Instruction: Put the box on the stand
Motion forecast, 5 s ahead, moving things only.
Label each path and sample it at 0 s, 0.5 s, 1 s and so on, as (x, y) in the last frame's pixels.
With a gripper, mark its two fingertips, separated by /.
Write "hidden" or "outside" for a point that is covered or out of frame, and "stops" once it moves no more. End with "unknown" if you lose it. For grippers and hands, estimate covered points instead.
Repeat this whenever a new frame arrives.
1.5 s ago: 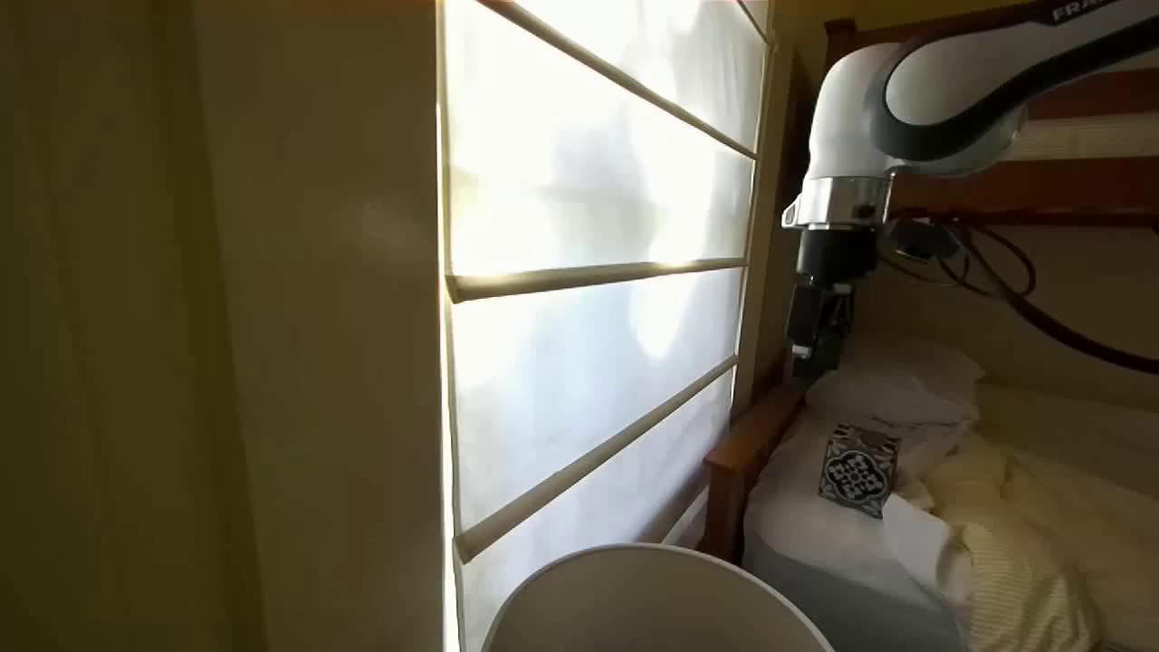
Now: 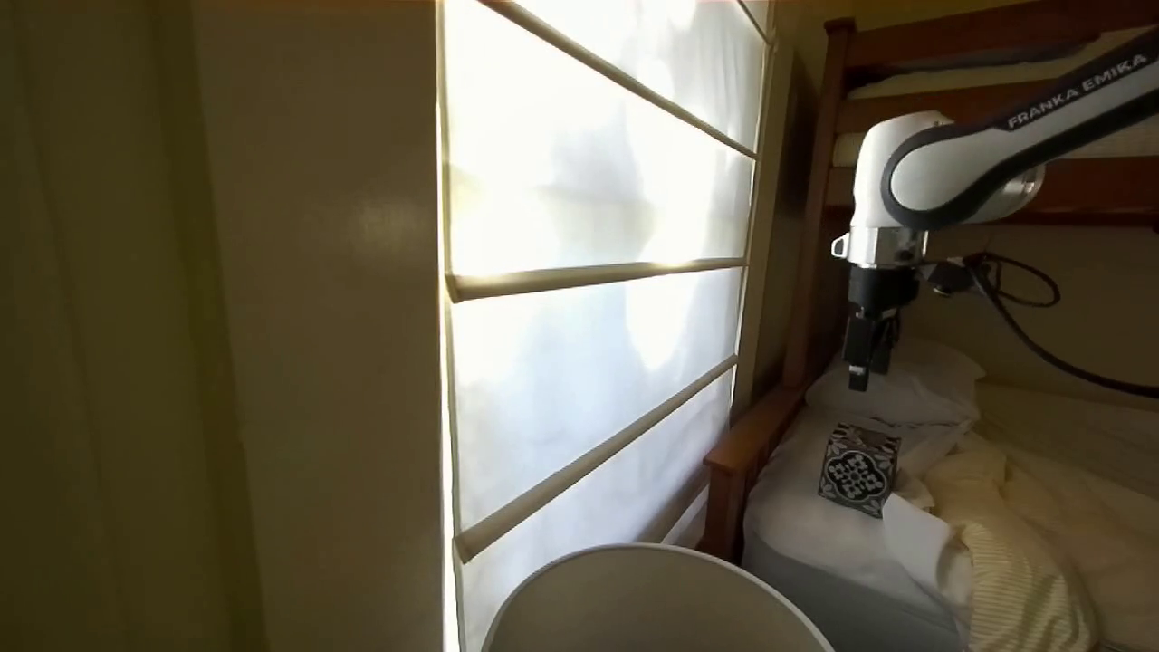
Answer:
gripper: (879, 372)/(858, 388) (894, 394)/(871, 407) (895, 405)/(888, 421) (892, 420)/(887, 433) (879, 400)/(859, 418) (889, 429)/(867, 450) (877, 442)/(857, 464) (872, 442)/(854, 463) (860, 450)/(844, 469) (856, 458)/(847, 469) (861, 455)/(860, 456)

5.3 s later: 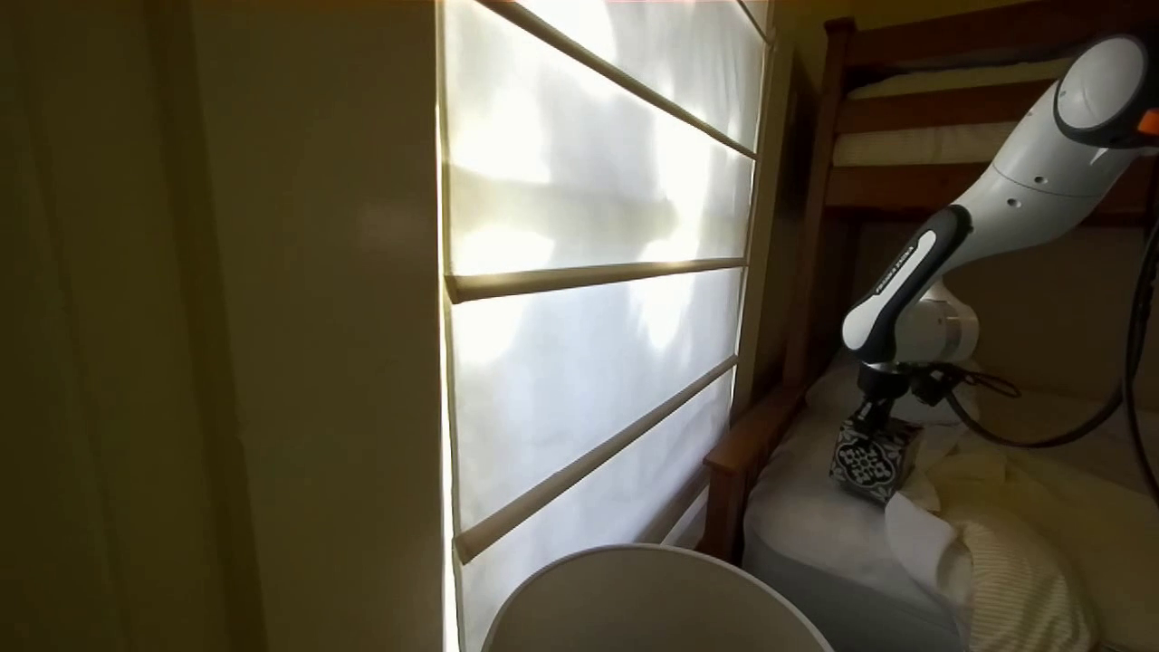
black-and-white patterned box: (875, 456) (864, 411) (854, 366) (843, 325) (824, 333) (809, 345) (793, 366) (791, 379) (782, 389) (777, 389) (772, 388)
gripper: (866, 447)/(865, 448) (868, 377)/(867, 379) (867, 355)/(867, 356) (837, 316)/(836, 317) (824, 321)/(823, 322) (802, 333)/(801, 334) (786, 353)/(785, 353) (783, 367)/(782, 368) (774, 377)/(773, 378) (769, 380)/(768, 380) (764, 374)/(764, 375)

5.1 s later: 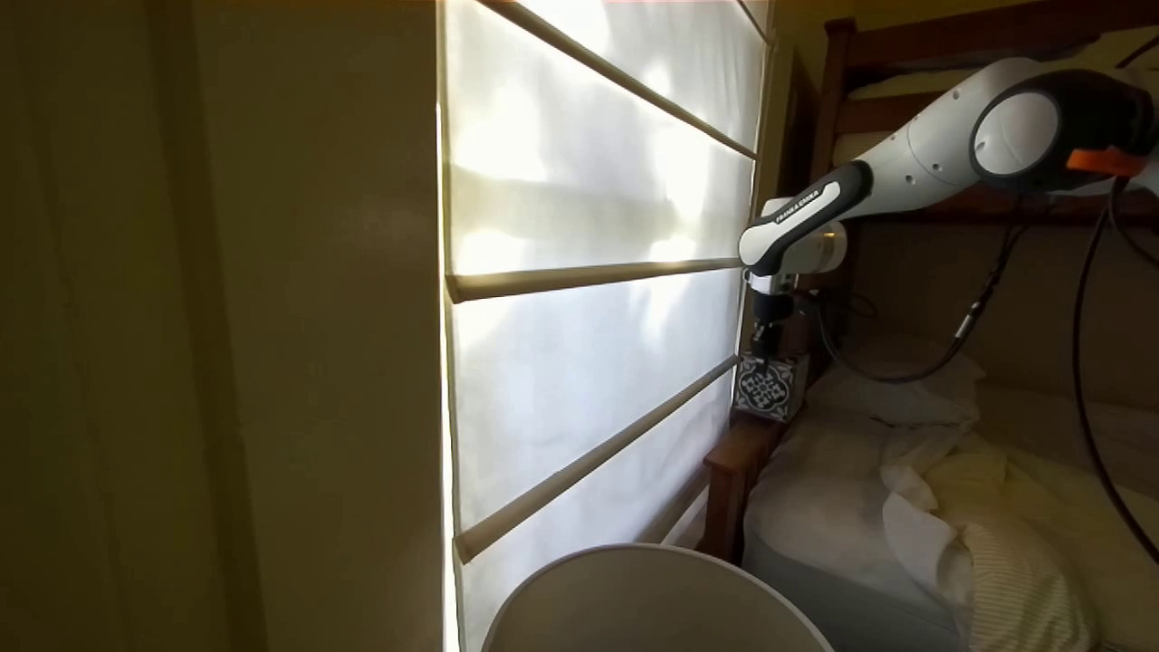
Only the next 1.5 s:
gripper: (764, 373)/(763, 374) (763, 369)/(756, 375) (773, 349)/(758, 360) (836, 287)/(819, 300)

